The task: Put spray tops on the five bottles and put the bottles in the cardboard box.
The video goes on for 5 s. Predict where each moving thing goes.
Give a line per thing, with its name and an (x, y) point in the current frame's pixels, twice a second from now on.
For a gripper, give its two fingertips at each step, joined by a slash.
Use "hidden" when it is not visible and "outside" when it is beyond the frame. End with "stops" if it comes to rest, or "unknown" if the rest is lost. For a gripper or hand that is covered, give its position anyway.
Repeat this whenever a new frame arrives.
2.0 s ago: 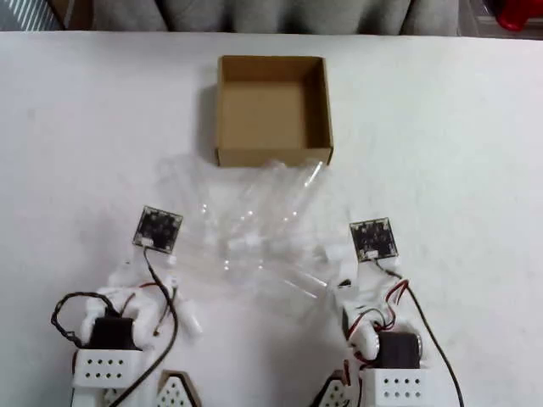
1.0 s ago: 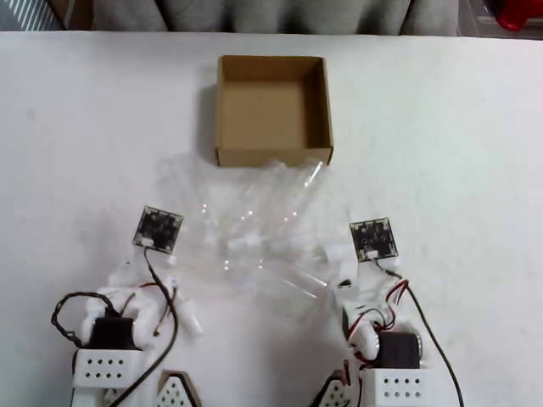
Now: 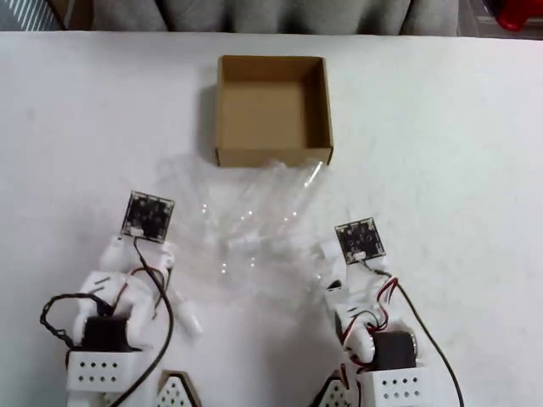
clear plastic bottle: (199, 263) (199, 263) (199, 263) (199, 263) (199, 263) (199, 263) hidden hidden hidden hidden (200, 240)
left gripper: (147, 268)/(159, 270) (149, 256)/(163, 260) (154, 246)/(168, 256) (172, 245)/(176, 277) (194, 244)/(193, 292) (205, 241)/(201, 292) (207, 240)/(203, 293) (208, 239)/(203, 286) (208, 238)/(206, 280) (203, 228)/(215, 267) (197, 219)/(224, 253)

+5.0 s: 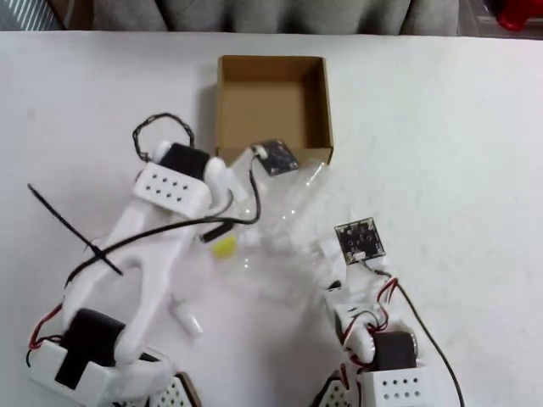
clear plastic bottle: (200, 240) (150, 234) (100, 228) (70, 225) stops
white spray top with tube: (176, 303) (176, 303) (176, 303) (176, 303) (176, 303) (176, 303) (176, 303) (176, 301) (210, 277) (322, 254) (403, 247)
left gripper: (197, 219)/(224, 253) (142, 217)/(176, 233) (87, 216)/(127, 214) (54, 216)/(98, 203) stops
right gripper: (333, 285)/(344, 281) (352, 269)/(364, 265) (371, 252)/(384, 250) (360, 235)/(374, 231) (304, 215)/(319, 207) (220, 289)/(235, 270) (187, 322)/(203, 299) (187, 323)/(199, 307) (218, 301)/(229, 288) (326, 276)/(339, 270) (407, 268)/(422, 266)

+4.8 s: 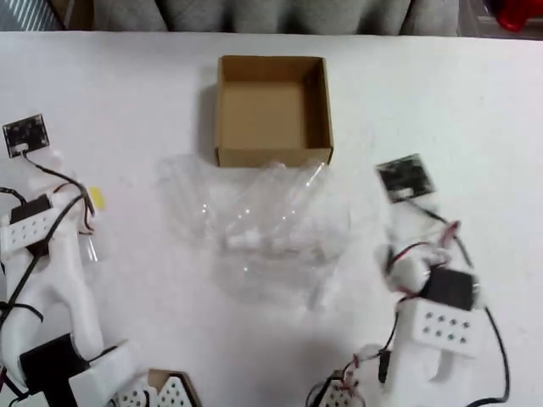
white spray top with tube: (399, 242) (409, 256) (419, 271) (427, 282) (428, 282) (434, 276) (435, 274) (434, 273) (436, 271) (441, 267) (447, 262)
right gripper: (401, 262)/(417, 260) (415, 277)/(430, 275) (429, 292)/(443, 290) (440, 304)/(456, 302) (437, 309)/(458, 310) (447, 309)/(466, 317) (453, 309)/(471, 315) (455, 292)/(464, 311) (455, 275)/(457, 302) (455, 267)/(456, 289) (466, 257)/(466, 278)

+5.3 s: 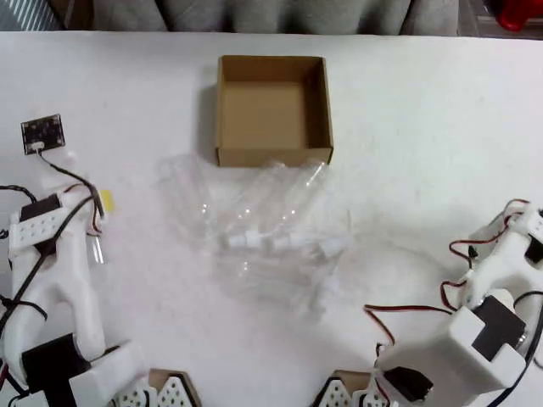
clear plastic bottle: (81, 224) (81, 224) (86, 223) (89, 221) (91, 219) (94, 221) (95, 222) (95, 223) (99, 217) (134, 189) (180, 173)
white spray top with tube: (450, 259) (397, 253) (403, 248) (416, 251) (415, 251) hidden hidden hidden hidden hidden (469, 134)
left gripper: (64, 213)/(109, 203) (64, 213)/(109, 203) (69, 211)/(113, 203) (73, 209)/(118, 201) (75, 207)/(120, 201) (77, 209)/(122, 203) (78, 209)/(123, 203) (77, 208)/(123, 204) (81, 200)/(129, 197) (115, 167)/(168, 166) (164, 144)/(214, 148)
right gripper: (471, 252)/(471, 272) (408, 245)/(411, 265) (411, 256)/(428, 259) (413, 247)/(441, 253) (405, 252)/(434, 258) (408, 254)/(428, 255) (410, 255)/(427, 253) (413, 248)/(431, 248) (421, 235)/(439, 236) (445, 183)/(465, 189) (459, 116)/(483, 129)

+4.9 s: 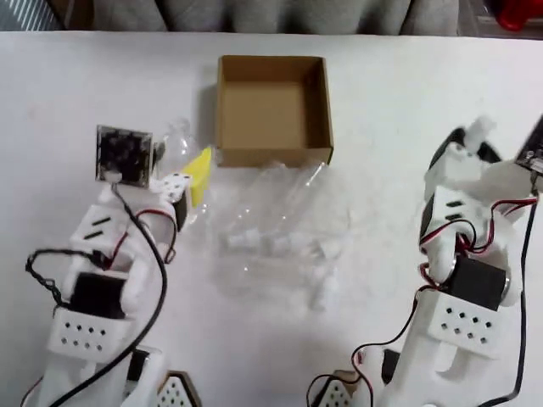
clear plastic bottle: (177, 172) (196, 181) (214, 198) (217, 202) stops
white spray top with tube: (472, 144) (436, 80) (349, 56) (247, 77) (226, 84) (225, 83) (225, 87) (221, 125) (220, 165) (216, 169) (212, 173)
left gripper: (161, 142)/(210, 146) (181, 156)/(231, 165) (196, 172)/(246, 184) (200, 178)/(248, 191) (199, 179)/(247, 195) (200, 179)/(247, 194) (200, 178)/(246, 195) (203, 180)/(246, 200) (204, 179)/(242, 204) stops
right gripper: (462, 127)/(484, 141) (423, 59)/(458, 66) (333, 30)/(388, 35) (230, 45)/(273, 39) (210, 57)/(248, 50) (209, 54)/(247, 47) (209, 58)/(245, 51) (206, 100)/(237, 93) (206, 152)/(236, 143) (202, 157)/(230, 146) (198, 162)/(225, 150)

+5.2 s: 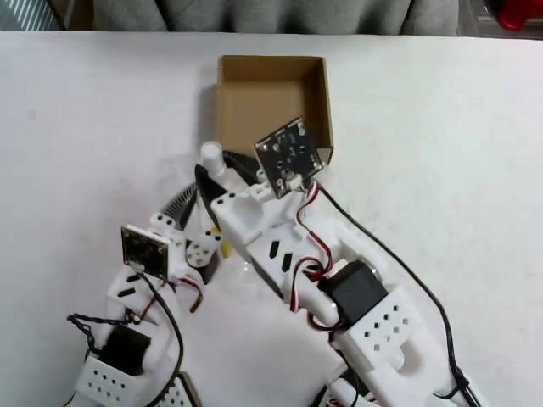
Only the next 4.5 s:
white spray top with tube: (211, 174) hidden hidden hidden (221, 179) (219, 181) (216, 180) stops
cardboard box: (273, 111) (273, 111) (273, 111) (273, 111) (273, 111) (273, 111) (273, 111) (273, 111) (273, 111) (269, 123)
clear plastic bottle: (298, 199) hidden hidden hidden hidden (298, 199) (298, 199) (298, 199) (298, 200) (303, 211)
left gripper: (200, 181)/(238, 207) (202, 180)/(240, 207) (204, 180)/(241, 207) (205, 180)/(242, 207) (208, 181)/(245, 208) (201, 180)/(249, 191) (198, 178)/(245, 190) stops
right gripper: (197, 164)/(223, 151) (201, 154)/(221, 145) (204, 145)/(219, 139) (208, 136)/(217, 133) (222, 150)/(233, 147) (327, 115)/(339, 114) (326, 127)/(344, 124) (322, 132)/(345, 129) (318, 128)/(339, 126) (317, 139)/(328, 135)

